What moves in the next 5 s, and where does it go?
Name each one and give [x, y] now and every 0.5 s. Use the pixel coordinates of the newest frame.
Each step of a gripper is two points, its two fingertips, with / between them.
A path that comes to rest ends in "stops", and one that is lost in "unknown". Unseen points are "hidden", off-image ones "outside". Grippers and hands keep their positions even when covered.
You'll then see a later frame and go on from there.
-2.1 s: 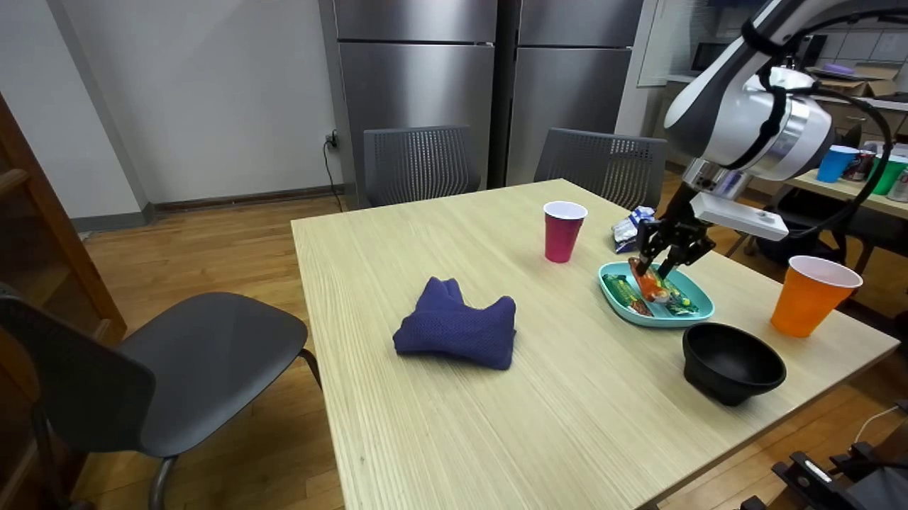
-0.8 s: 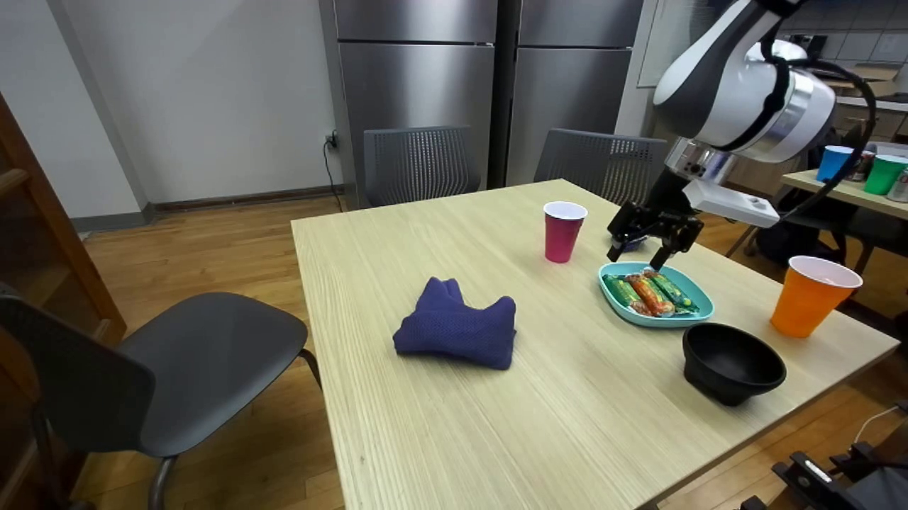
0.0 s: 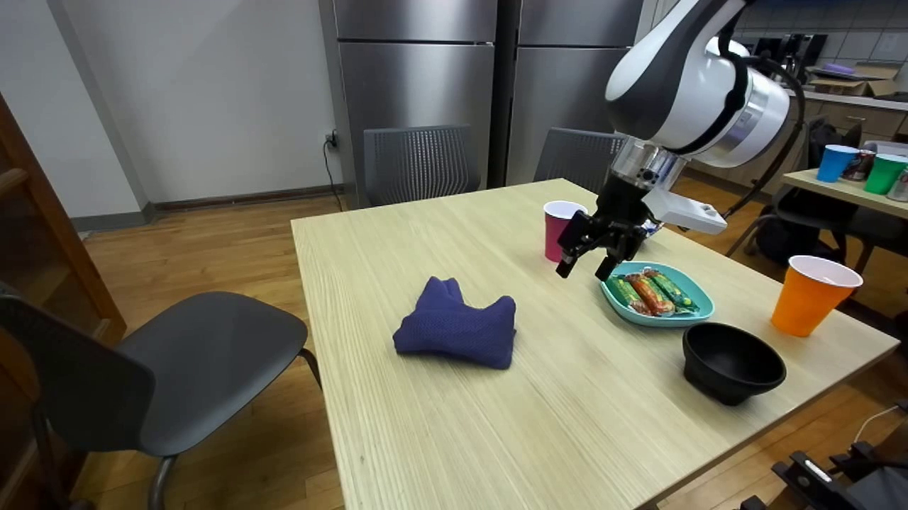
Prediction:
navy blue towel: [457, 327] [457, 327] [457, 327] [457, 327] [457, 327] [457, 327] [457, 327] [458, 327] [460, 326] [468, 317] [476, 302]
gripper: [597, 278]/[563, 277] [599, 278]/[565, 277] [567, 283]/[536, 287] [543, 291]/[518, 299] [524, 303]/[502, 314] [510, 307]/[491, 320] [504, 310]/[487, 323] [497, 317]/[491, 322] [494, 314]/[493, 315] [502, 293]/[501, 294] [506, 270]/[505, 270]

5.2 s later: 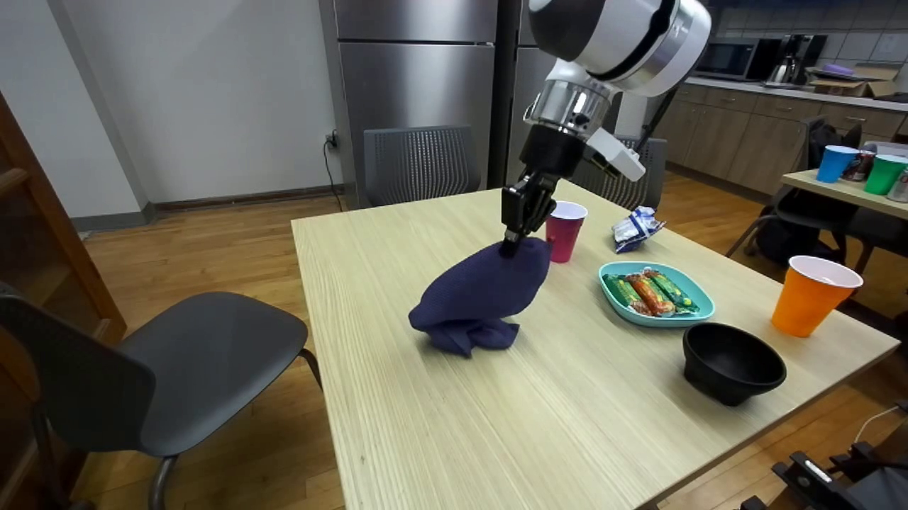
navy blue towel: [480, 296] [505, 272] [521, 264] [537, 257] [546, 240] [549, 222] [551, 198] [542, 187] [554, 193] [570, 199] [576, 200]
gripper: [508, 256]/[507, 256] [531, 220]/[529, 220] [568, 196]/[567, 196] [579, 182]/[578, 182] [577, 169]/[575, 169] [568, 133]/[567, 133] [573, 105]/[572, 105] [559, 84]/[558, 84] [575, 104]/[574, 104] [589, 110]/[588, 110] [601, 115]/[600, 115]

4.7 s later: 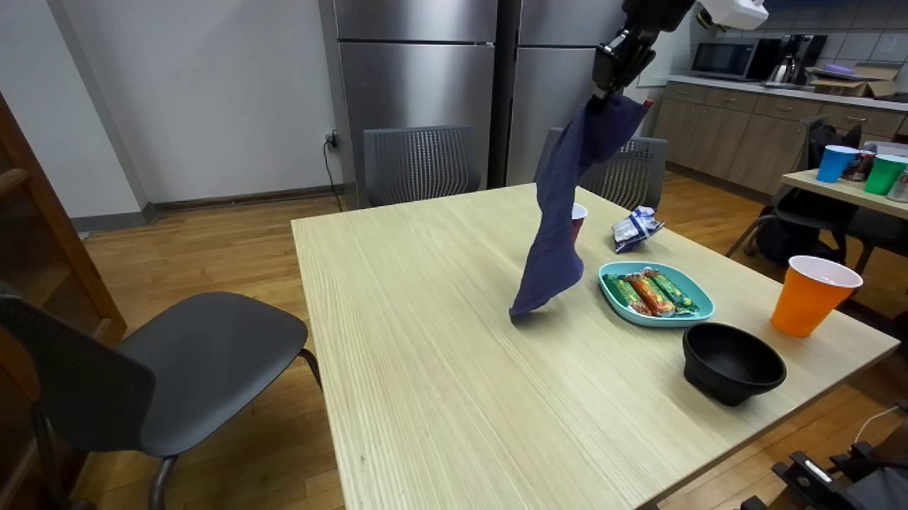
navy blue towel: [572, 200] [580, 201] [590, 202] [605, 203] [619, 206] [630, 214] [642, 222] [651, 227] [656, 229] [661, 231] [665, 231]
gripper: [594, 111]/[593, 112] [605, 115]/[604, 115] [617, 107]/[616, 107] [637, 110]/[636, 111] [653, 114]/[652, 114] [669, 116]/[668, 117] [681, 121]/[680, 121] [699, 142]/[698, 143] [708, 146]/[707, 146] [710, 141]/[708, 141] [717, 139]/[716, 139]

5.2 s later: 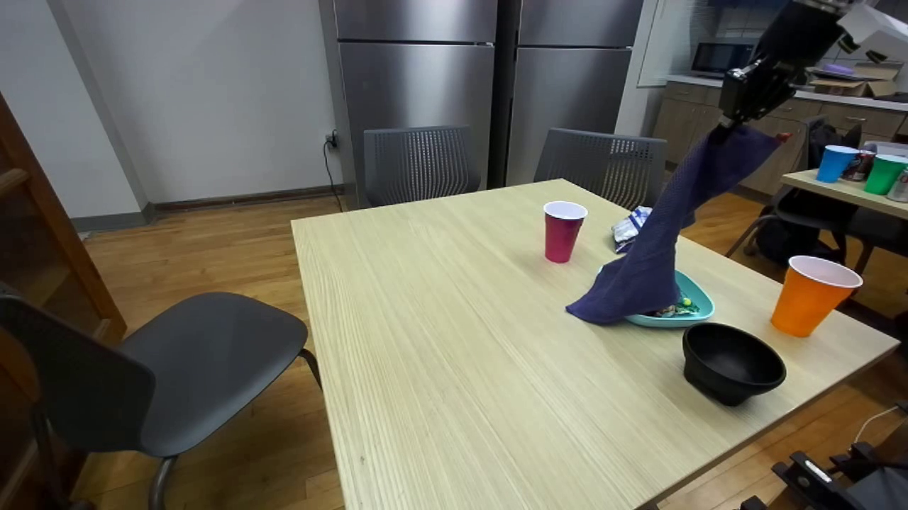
navy blue towel: [667, 231] [667, 240] [668, 250] [667, 262] [666, 273] [664, 284] [662, 288] [660, 291] [657, 293] [650, 297] [650, 297]
gripper: [718, 142]/[717, 141] [728, 165]/[727, 165] [725, 182]/[724, 182] [721, 202]/[720, 203] [723, 230]/[722, 231] [728, 252]/[726, 252] [727, 276]/[726, 277] [721, 288]/[719, 288] [710, 271]/[690, 274] [715, 249]/[676, 252] [708, 238]/[671, 242]

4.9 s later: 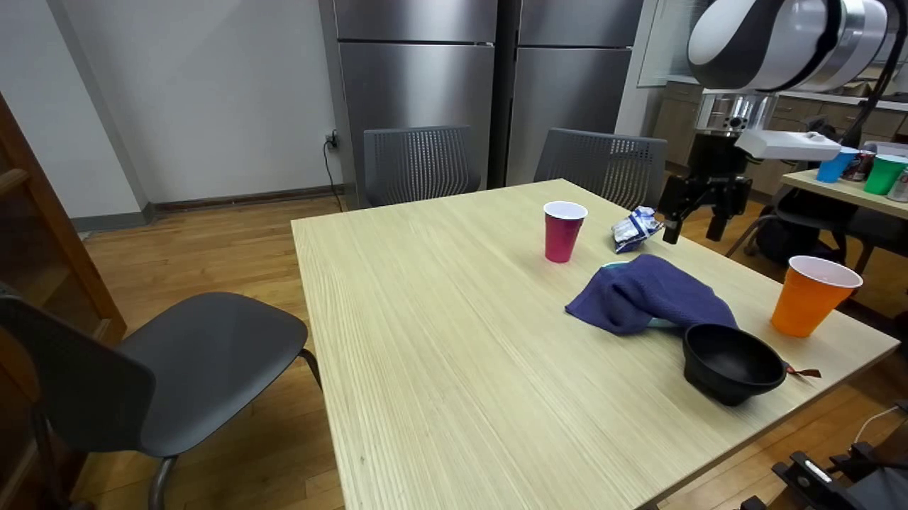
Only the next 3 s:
gripper: [710, 239]/[673, 243] [694, 231]/[660, 236] [678, 230]/[642, 230] [648, 245]/[607, 240] [650, 267]/[608, 265] [670, 275]/[627, 284] [671, 278]/[628, 287]

